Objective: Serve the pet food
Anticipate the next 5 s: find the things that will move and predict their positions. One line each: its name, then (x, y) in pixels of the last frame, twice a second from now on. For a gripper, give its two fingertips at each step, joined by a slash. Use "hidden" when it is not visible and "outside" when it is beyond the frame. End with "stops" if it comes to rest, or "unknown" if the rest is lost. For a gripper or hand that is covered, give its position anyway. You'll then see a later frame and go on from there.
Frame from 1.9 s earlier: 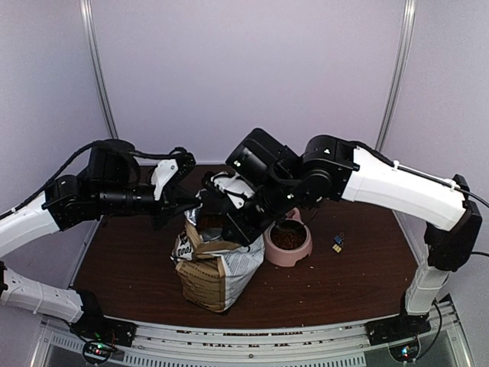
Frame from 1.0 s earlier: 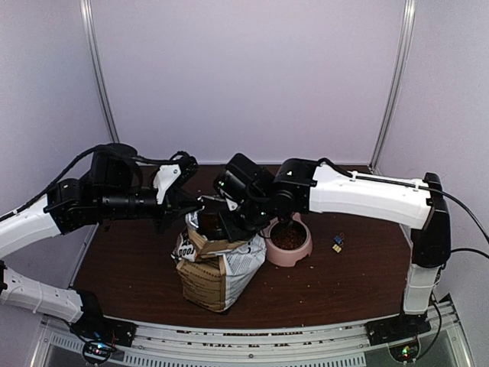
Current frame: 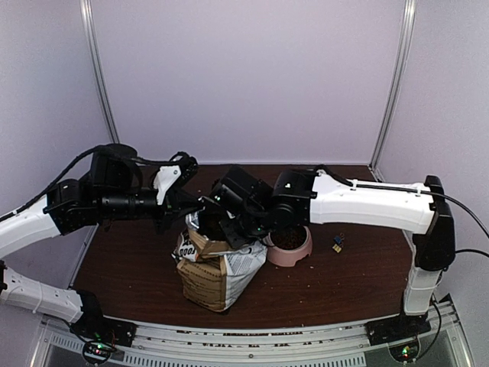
brown and white pet food bag: (220, 256) (221, 255) (221, 253) (221, 251) (221, 249) (220, 247) (214, 242) (208, 239) stops
metal scoop: (217, 229) (222, 223) (226, 216) (234, 214) (243, 212) (249, 198) (267, 175) (282, 183) (281, 205) (278, 209) (279, 209)
robot's left gripper: (202, 205)/(202, 205) (203, 204)/(203, 204) (203, 202)/(203, 202) (202, 202)/(203, 202) (200, 199)/(200, 199) (195, 193)/(195, 193) (174, 183)/(174, 183) (163, 184)/(163, 184) stops
robot's right gripper: (235, 229)/(237, 228) (236, 225)/(237, 223) (240, 220)/(241, 218) (253, 227)/(254, 225) (264, 227)/(266, 225) (267, 218)/(268, 216) (287, 182)/(289, 181) (298, 191)/(300, 189) (291, 209)/(292, 207) (288, 208)/(289, 207) (289, 205)/(290, 204)

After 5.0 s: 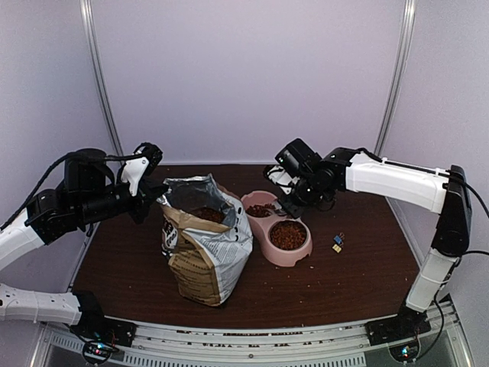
brown and white pet food bag: (206, 239) (206, 239) (206, 239) (209, 239) (215, 242) (215, 245) (215, 248) (215, 250) (215, 248) stops
metal scoop: (280, 209) (281, 209) (280, 205) (288, 183) (259, 201) (224, 219) hidden (215, 226) (222, 221) (230, 217) (223, 217)
robot's left gripper: (166, 186)/(166, 186) (166, 186)/(166, 186) (165, 186)/(165, 186) (175, 187)/(175, 187) (194, 190)/(194, 190) (199, 197)/(199, 197) (201, 202)/(202, 202) (202, 201)/(202, 201) (196, 197)/(196, 197) (189, 192)/(189, 192) (189, 193)/(189, 193)
robot's right gripper: (289, 205)/(290, 204) (291, 206)/(292, 205) (291, 203)/(293, 201) (304, 185)/(305, 184) (285, 211)/(285, 209) (238, 215)/(240, 214) (216, 238)/(218, 238) (230, 223)/(232, 222) (234, 223)/(235, 221) (243, 225)/(244, 223) (228, 227)/(229, 225)

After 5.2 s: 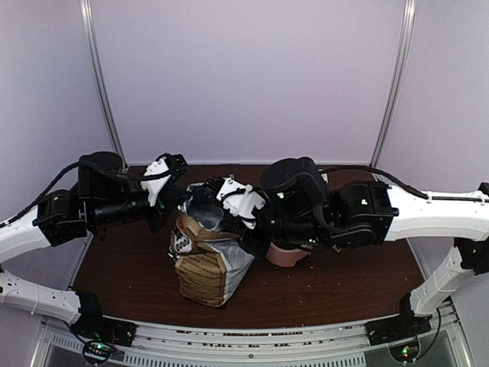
metal scoop: (213, 218) (222, 219) (227, 215) (230, 210) hidden hidden (212, 219) (212, 220) (217, 222) (228, 219) (236, 211)
robot's right gripper: (222, 223)/(223, 221) (237, 227)/(238, 225) (250, 217)/(251, 215) (246, 218)/(248, 216) (213, 230)/(214, 229) (215, 231)/(217, 230) (227, 224)/(229, 223) (223, 228)/(224, 226) (226, 226)/(227, 224) (246, 226)/(247, 224) (259, 219)/(260, 218)

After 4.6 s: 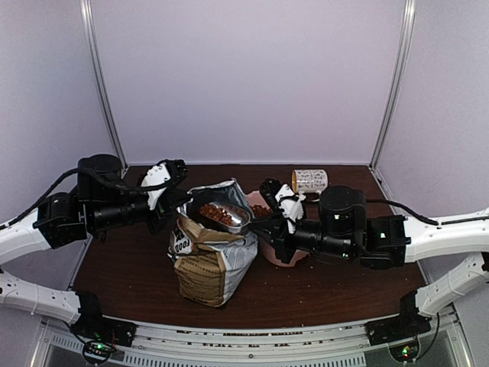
metal scoop: (231, 218) (237, 210) (244, 192) (268, 169) (273, 193) (271, 209) (272, 214) (272, 215) (275, 212) (281, 203) (298, 197)
robot's right gripper: (250, 225)/(251, 223) (259, 219)/(261, 217) (264, 208)/(266, 206) (285, 172)/(287, 171) (284, 194)/(286, 193) (282, 210)/(283, 209) (282, 213)/(284, 212) (281, 212)/(283, 211) (284, 207)/(285, 206) (287, 206)/(289, 205) (303, 192)/(305, 191)

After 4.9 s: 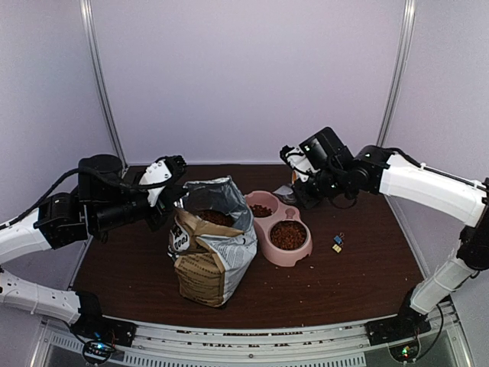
metal scoop: (289, 194) (338, 206) (364, 221) (357, 235) stops
robot's left gripper: (185, 189)/(185, 189) (185, 189)/(185, 189) (186, 190)/(186, 190) (186, 190)/(186, 190) (187, 190)/(187, 190) (185, 188)/(188, 192) (155, 147)/(179, 169) (166, 173)/(194, 185) (175, 186)/(188, 191) (186, 192)/(188, 193) (191, 194)/(191, 194)
robot's right gripper: (297, 191)/(298, 190) (342, 199)/(343, 198) (369, 222)/(370, 222) (360, 233)/(362, 234) (355, 236)/(361, 237) (351, 229)/(366, 233) (323, 198)/(339, 198) (254, 209)/(269, 209) (243, 221)/(248, 220) (241, 219)/(247, 218) (236, 210)/(236, 210)

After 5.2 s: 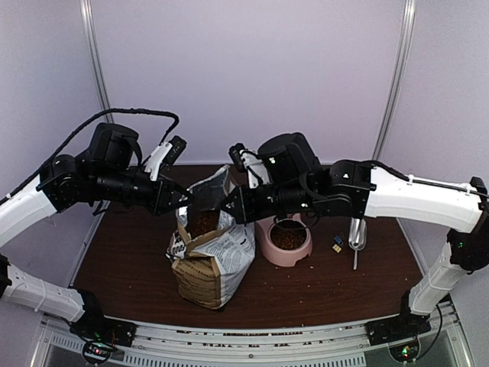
brown and white pet food bag: (212, 243) (211, 249) (212, 245) (212, 245) (212, 245) (212, 244) (213, 244) (215, 244) (227, 254) (239, 259) (242, 260)
robot's left gripper: (193, 199)/(193, 199) (198, 203)/(202, 207) (156, 176)/(170, 193) (180, 241)/(191, 269) (174, 237)/(187, 256) (167, 237)/(183, 261) (176, 244)/(183, 254) (185, 247)/(185, 248) (219, 265)/(219, 266) (249, 268)/(250, 268) (256, 205)/(266, 247)
robot's right gripper: (221, 206)/(222, 206) (205, 210)/(209, 209) (248, 161)/(268, 156) (269, 179)/(290, 176) (264, 182)/(283, 180) (262, 183)/(282, 181) (262, 183)/(282, 181) (265, 184)/(282, 184) (247, 186)/(263, 189) (246, 205)/(259, 203) (257, 203)/(257, 203)

